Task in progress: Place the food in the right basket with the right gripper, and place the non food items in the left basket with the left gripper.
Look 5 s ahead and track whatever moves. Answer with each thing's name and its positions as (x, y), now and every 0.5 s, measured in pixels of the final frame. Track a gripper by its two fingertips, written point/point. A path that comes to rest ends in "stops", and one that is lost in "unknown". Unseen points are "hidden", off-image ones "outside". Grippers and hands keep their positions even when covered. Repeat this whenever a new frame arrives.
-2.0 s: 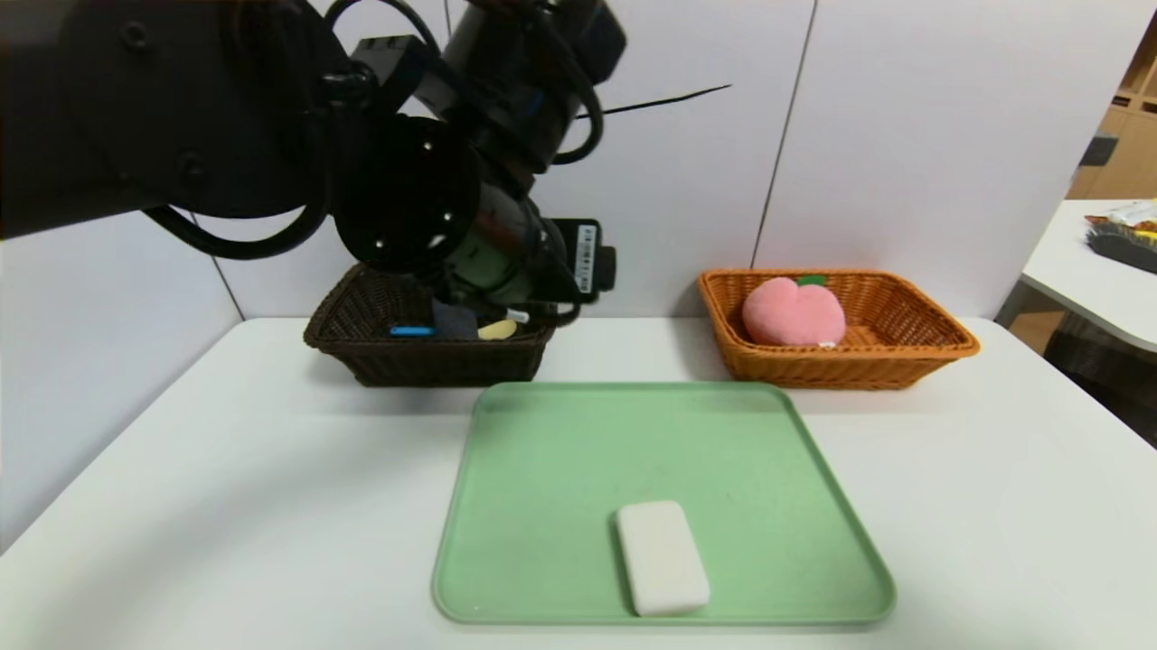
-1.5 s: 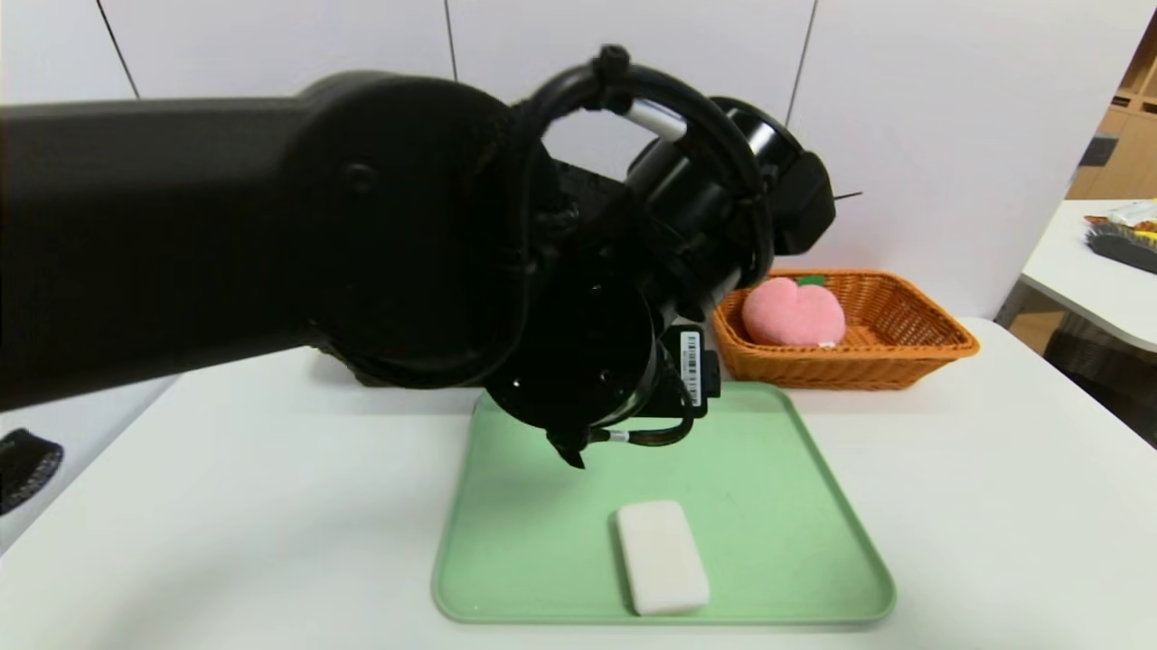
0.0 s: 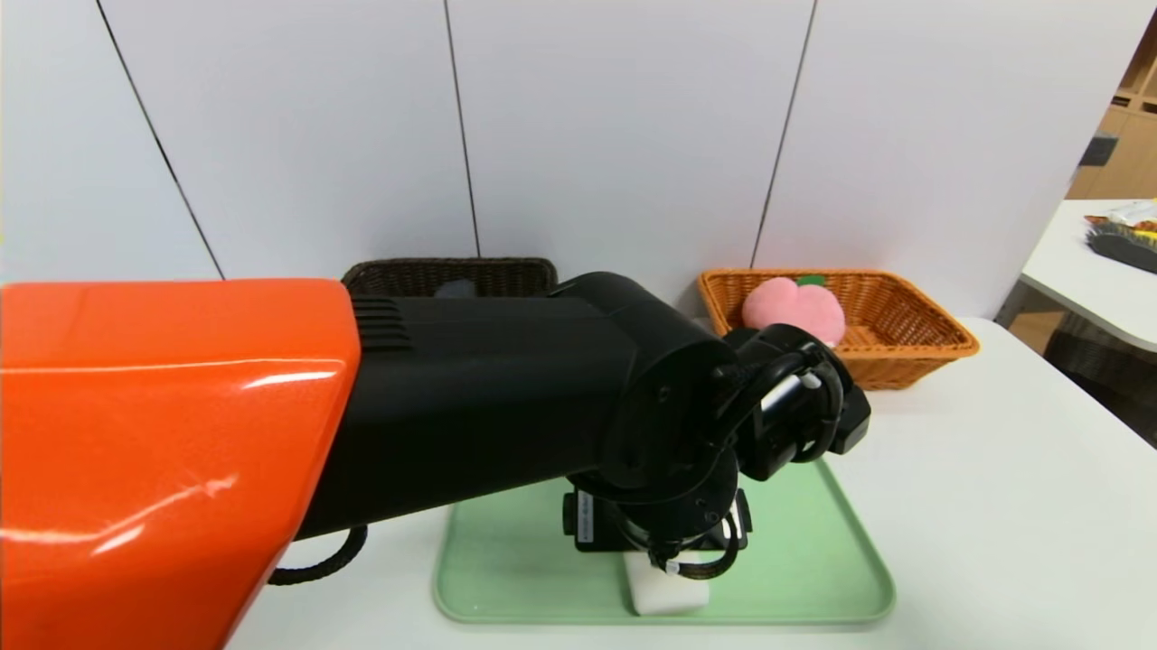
white rectangular bar: (663, 558) (663, 558) (663, 558) (663, 558) (662, 558) (655, 558) (649, 528) (644, 497) (490, 292) (432, 250) (416, 277)
robot's left gripper: (596, 520)/(708, 517) (597, 530)/(706, 530) (598, 539)/(704, 541) (598, 541)/(703, 543) (596, 540)/(700, 543) (613, 541)/(682, 543) (618, 538)/(677, 540) (613, 467)/(677, 472) (463, 253)/(516, 255) (414, 221)/(459, 224) (398, 257)/(439, 260)

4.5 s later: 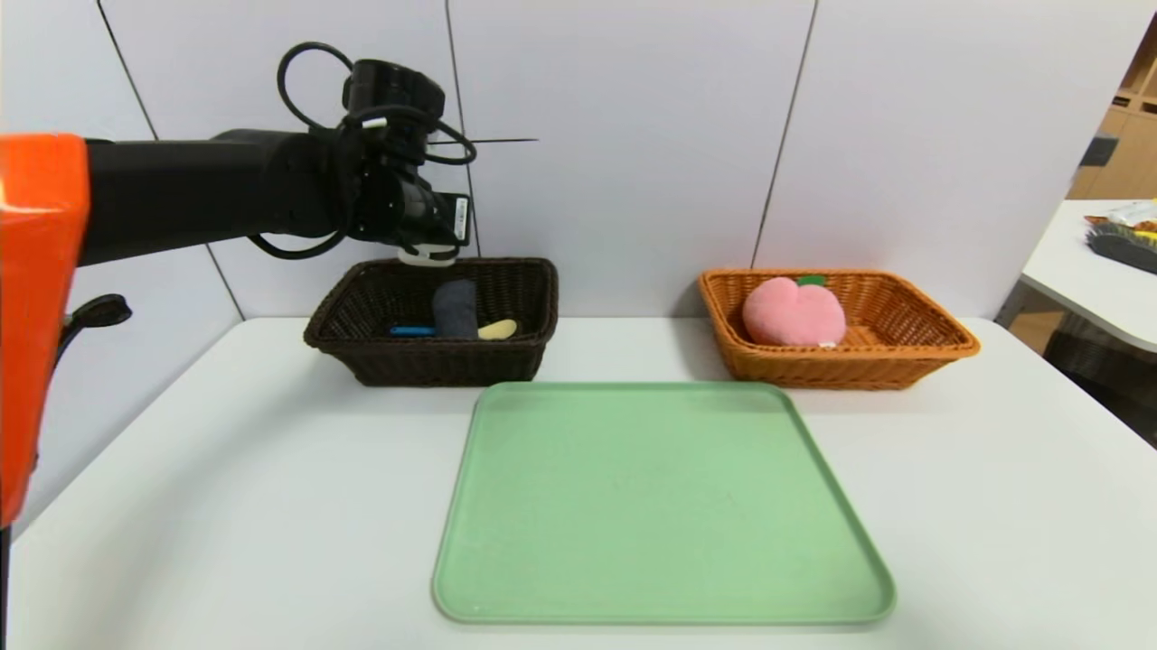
white rectangular bar: (428, 247) (415, 279) (416, 299) (409, 310) (401, 321) (394, 330) stops
robot's left gripper: (413, 222)/(457, 225) (398, 258)/(439, 261) (397, 274)/(441, 275) (384, 269)/(446, 271) (336, 217)/(425, 228) (73, 202)/(215, 187) outside outside outside outside outside

